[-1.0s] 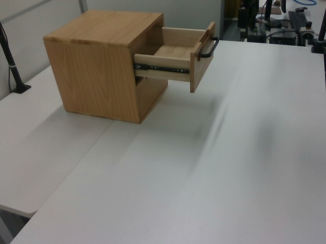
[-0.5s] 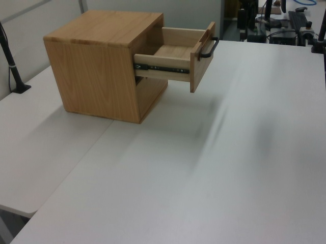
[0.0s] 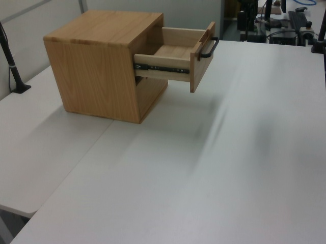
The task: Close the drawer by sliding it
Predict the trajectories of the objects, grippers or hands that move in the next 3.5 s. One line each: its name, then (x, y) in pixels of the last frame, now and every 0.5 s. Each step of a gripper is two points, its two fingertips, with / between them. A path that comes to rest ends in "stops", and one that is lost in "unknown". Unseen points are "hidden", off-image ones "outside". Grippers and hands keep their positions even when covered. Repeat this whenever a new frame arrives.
wooden drawer with black handle: (176, 55) (176, 55) (173, 55) (158, 53) (140, 52) (127, 50) (123, 49) (123, 49)
gripper: (251, 32)/(244, 40) (239, 44)/(238, 45) (215, 55)/(215, 56) (195, 56)/(195, 57) (176, 52)/(175, 53) (165, 53)/(164, 53) (163, 46)/(162, 46) (169, 43)/(167, 44)

